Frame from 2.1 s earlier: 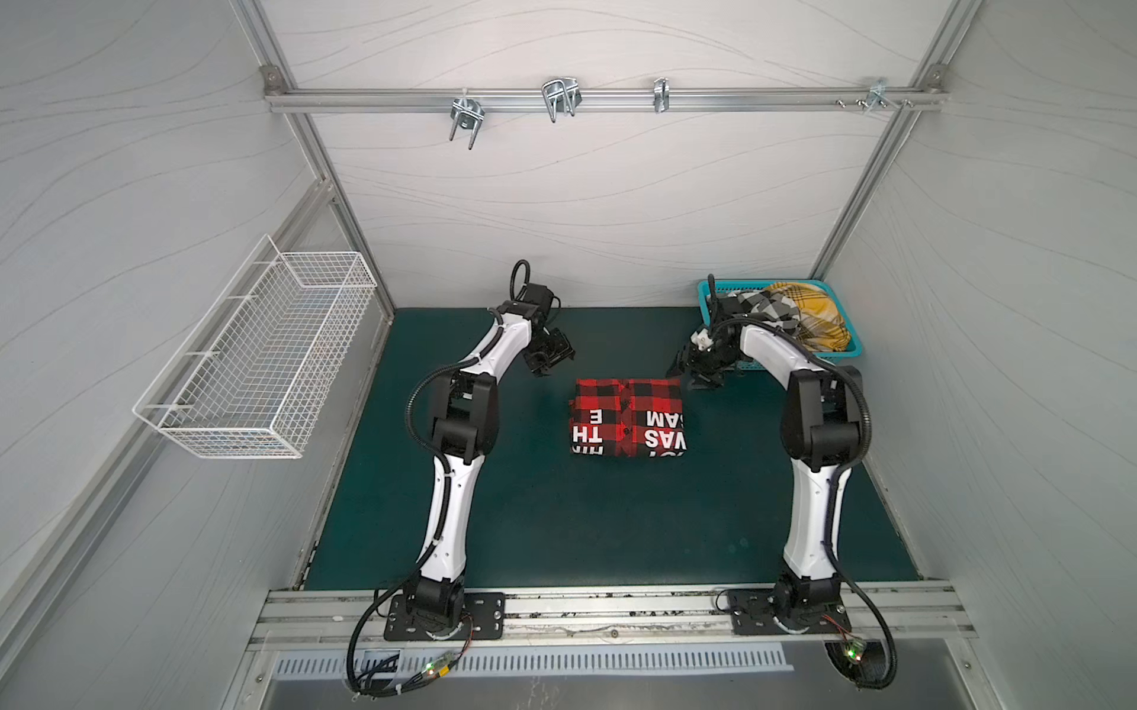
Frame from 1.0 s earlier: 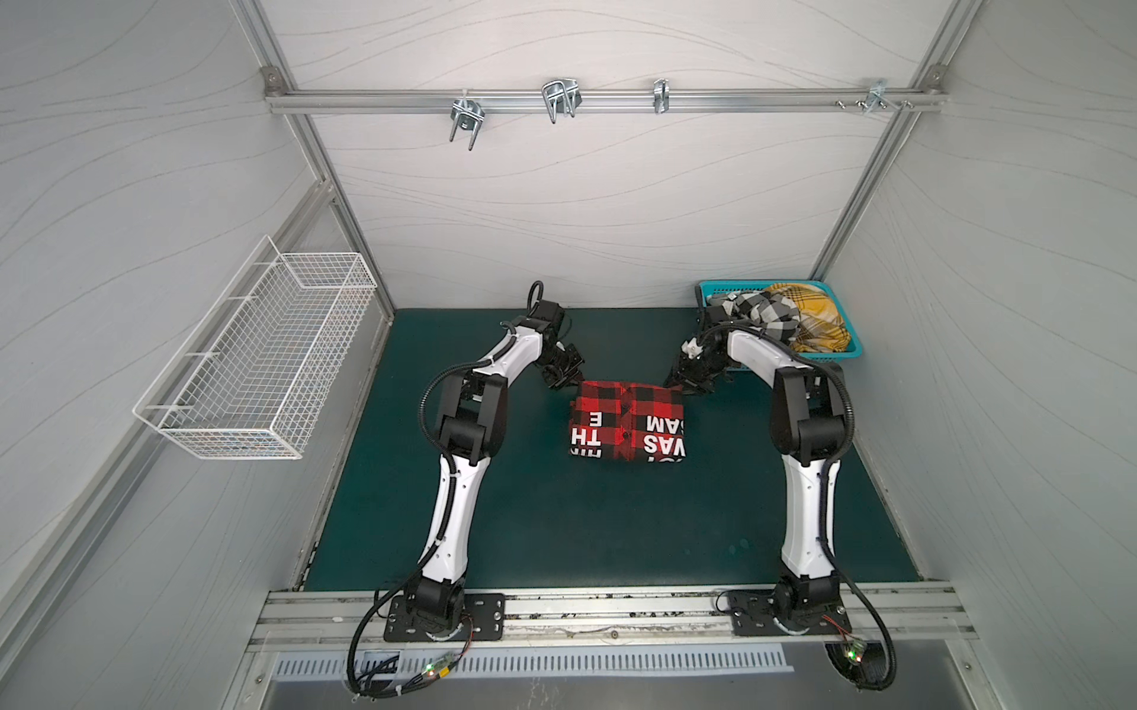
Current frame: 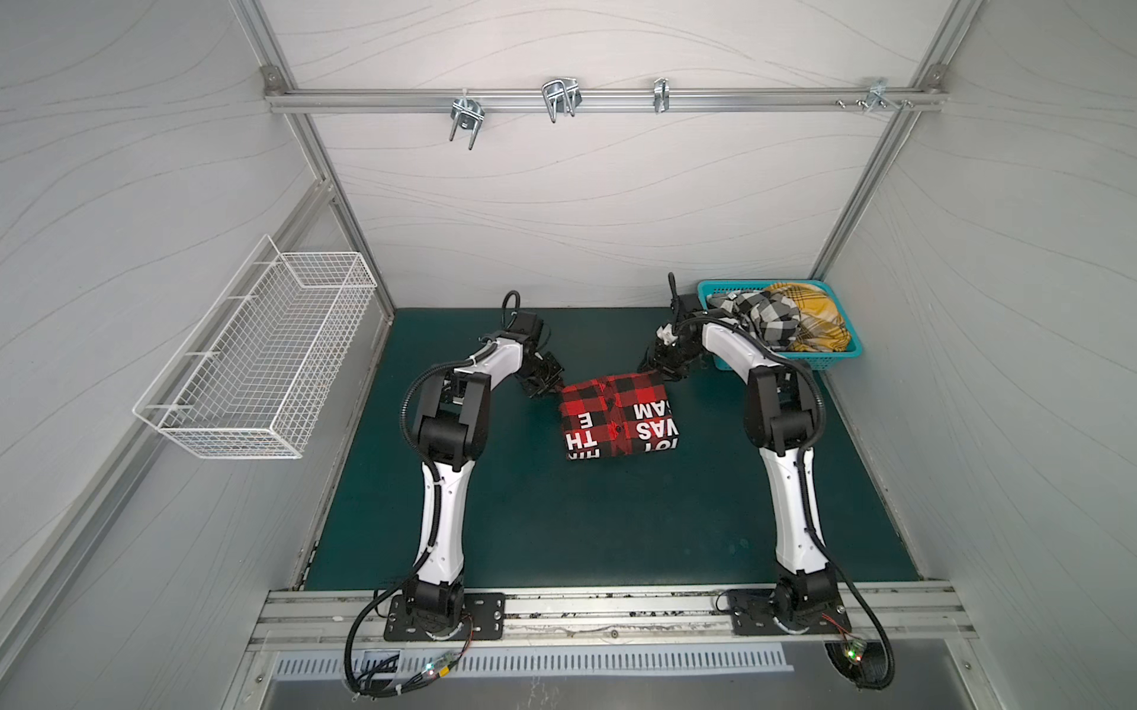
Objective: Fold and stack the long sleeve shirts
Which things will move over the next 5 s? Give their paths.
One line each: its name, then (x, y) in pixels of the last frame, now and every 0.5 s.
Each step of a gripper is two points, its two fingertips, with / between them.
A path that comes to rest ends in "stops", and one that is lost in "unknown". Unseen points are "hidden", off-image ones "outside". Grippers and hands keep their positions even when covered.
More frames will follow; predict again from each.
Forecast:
red and black plaid shirt: (618, 415) (619, 415) (620, 417) (613, 424) (607, 428) (606, 430) (590, 456) (586, 460) (585, 457) (585, 455) (591, 448)
left gripper: (556, 392)/(563, 387) (570, 418)/(589, 405) (572, 436)/(593, 424) (567, 450)/(583, 440) (558, 444)/(573, 433) (547, 424)/(563, 412) (540, 430)/(559, 418) (538, 419)/(566, 403) (555, 424)/(580, 409) (572, 429)/(594, 414) (546, 426)/(572, 411)
right gripper: (659, 378)/(647, 369) (673, 397)/(661, 387) (669, 427)/(658, 416) (658, 449)/(647, 439) (650, 434)/(638, 424) (641, 401)/(631, 392) (644, 440)/(634, 431) (646, 428)/(634, 423) (642, 439)/(629, 432) (637, 450)/(624, 442) (639, 439)/(626, 430)

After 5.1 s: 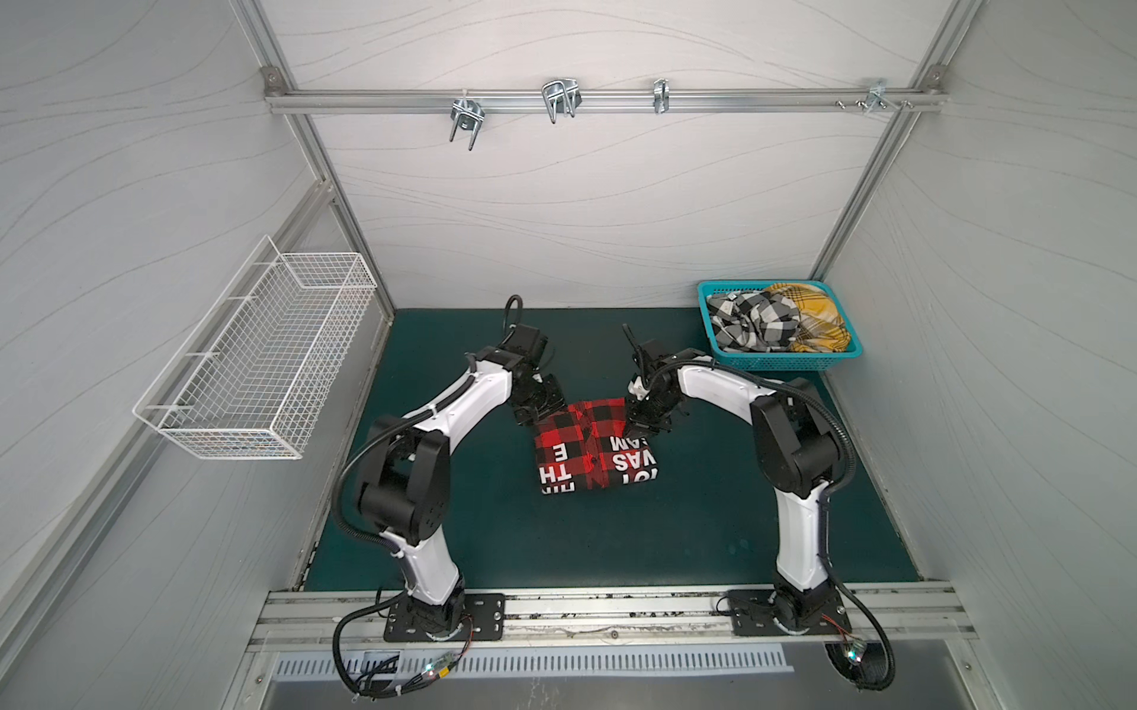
left gripper: (537, 424)/(563, 410) (516, 462)/(538, 426) (517, 465)/(532, 429) (519, 465)/(532, 429) (517, 463)/(532, 426) (512, 466)/(532, 432) (513, 464)/(532, 434) (518, 458)/(536, 434) (531, 471)/(547, 450) (501, 443)/(526, 413) (502, 466)/(522, 430)
right gripper: (640, 435)/(627, 426) (640, 429)/(627, 421) (646, 437)/(633, 430) (644, 442)/(631, 435) (642, 443)/(629, 435) (636, 438)/(622, 429) (626, 436)/(611, 428) (619, 434)/(604, 427) (612, 432)/(598, 425) (628, 434)/(614, 427) (634, 444)/(620, 439)

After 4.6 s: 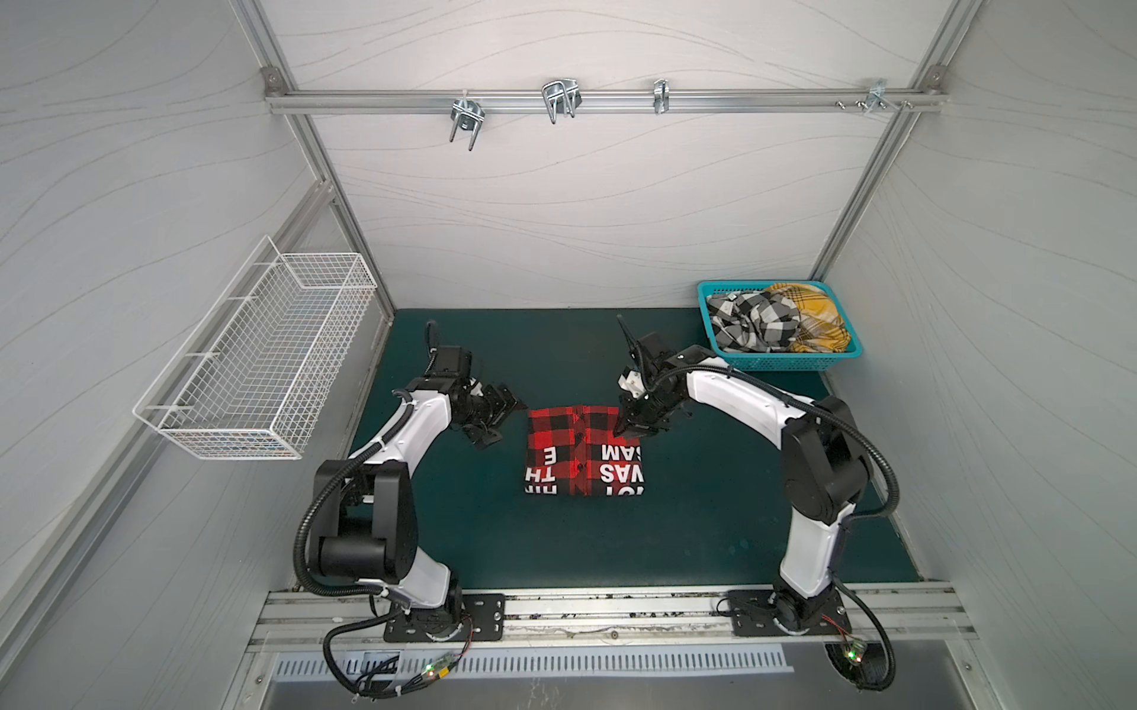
red and black plaid shirt: (585, 451) (585, 449) (591, 447) (592, 446) (592, 444) (592, 444) (556, 435) (499, 428) (514, 441) (545, 456) (545, 456)
left gripper: (496, 438)/(522, 406) (503, 470)/(522, 433) (520, 463)/(535, 427) (529, 454)/(545, 422) (540, 447)/(557, 424) (543, 446)/(557, 430) (515, 427)/(526, 416) (515, 401)/(525, 389) (553, 407)/(566, 396) (537, 434)/(555, 423) (503, 449)/(523, 439)
right gripper: (631, 435)/(616, 428) (634, 446)/(620, 440) (638, 440)/(624, 433) (638, 439)/(624, 432) (638, 438)/(624, 431) (638, 434)/(624, 427) (662, 446)/(648, 436) (684, 458)/(670, 446) (702, 474)/(686, 461) (686, 480)/(668, 468) (620, 456)/(605, 447)

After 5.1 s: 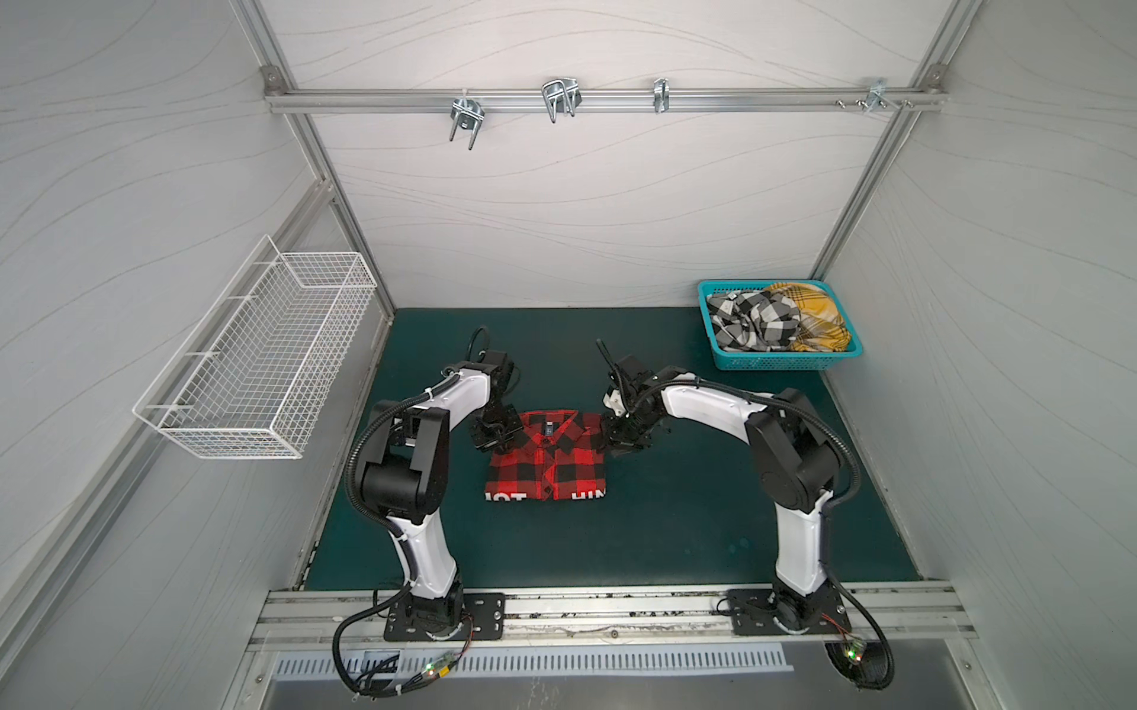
red and black plaid shirt: (545, 456) (588, 472) (602, 477) (608, 475) (614, 473) stops
left gripper: (504, 451)/(524, 440) (542, 467)/(563, 454) (542, 444)/(563, 435) (546, 444)/(566, 435) (550, 444)/(568, 435) (559, 464)/(582, 453) (562, 472)/(588, 460) (553, 461)/(577, 450) (547, 453)/(570, 442) (547, 451)/(570, 440) (548, 483)/(570, 468)
right gripper: (609, 451)/(595, 442) (647, 470)/(634, 461) (640, 438)/(627, 431) (645, 435)/(632, 428) (651, 432)/(637, 425) (650, 462)/(635, 454) (652, 474)/(637, 465) (663, 459)/(648, 450) (672, 455)/(657, 446) (677, 461)/(663, 453) (678, 477)/(666, 467)

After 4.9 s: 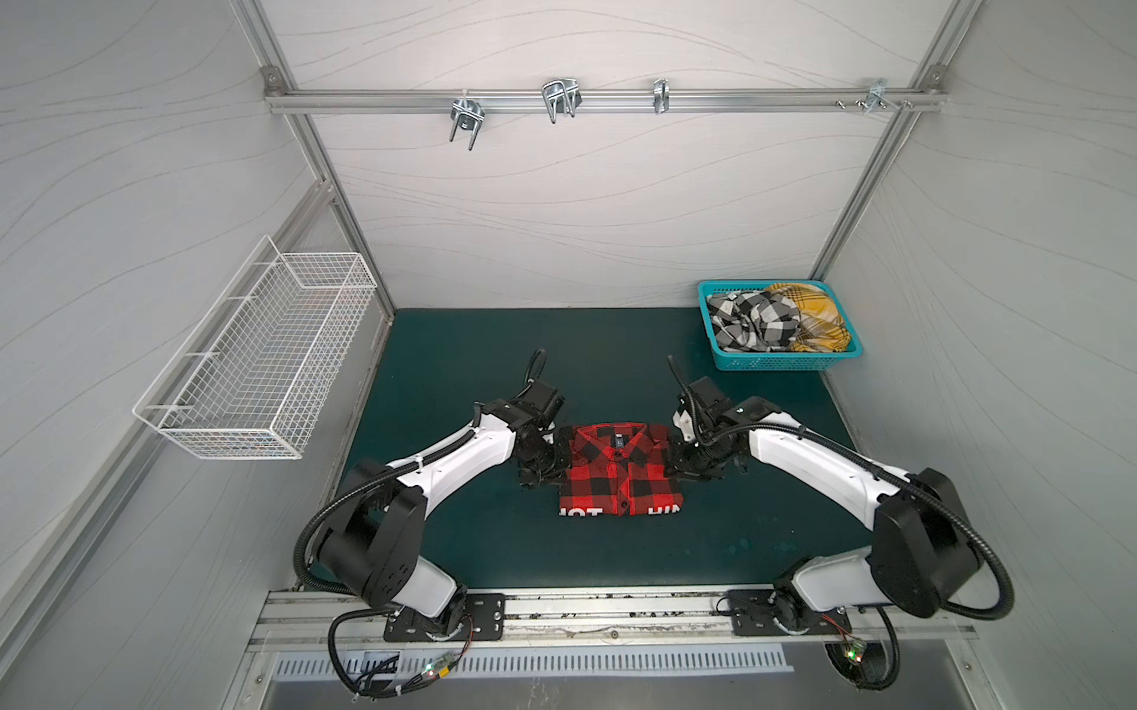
red and black plaid shirt: (620, 469) (620, 469) (620, 469) (620, 469) (620, 469) (620, 469) (621, 469) (620, 468) (617, 466) (601, 463) (561, 440)
left gripper: (547, 485)/(568, 469) (551, 480)/(572, 466) (548, 473)/(570, 459) (523, 472)/(547, 449) (526, 497)/(545, 471) (539, 488)/(554, 462) (552, 482)/(561, 460) (557, 473)/(565, 460) (557, 465)/(564, 456) (545, 458)/(552, 451) (511, 432)/(518, 425)

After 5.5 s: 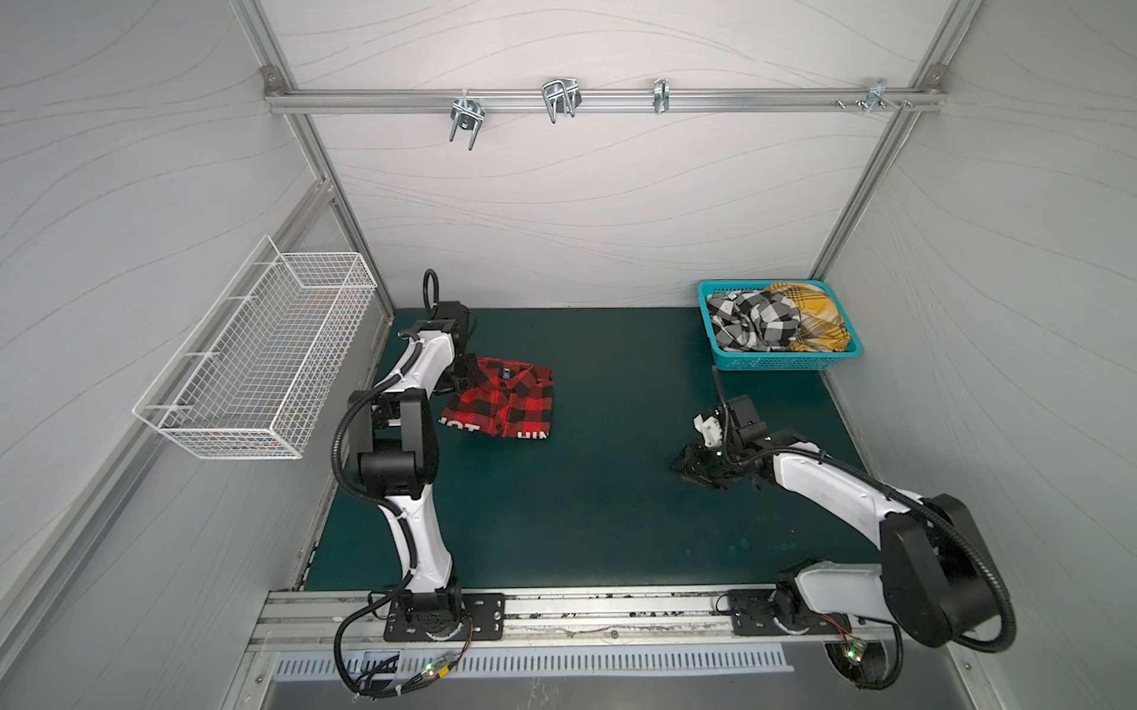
red and black plaid shirt: (503, 398) (475, 371) (456, 361) (449, 361) stops
left gripper: (464, 389)/(471, 382) (441, 357)/(448, 350) (422, 349)/(429, 342) (437, 354)/(448, 346) (473, 364)/(489, 356) (495, 373)/(515, 365) (493, 371)/(515, 362) (485, 375)/(512, 366) (444, 431)/(478, 431) (448, 417)/(485, 417) (451, 410)/(487, 410)
right gripper: (688, 481)/(672, 467) (683, 480)/(668, 467) (679, 480)/(666, 467) (680, 481)/(667, 466) (682, 480)/(667, 466) (684, 479)/(668, 465) (692, 460)/(675, 444) (722, 430)/(703, 413) (767, 456)/(743, 447) (773, 431)/(746, 428) (743, 424)/(719, 414)

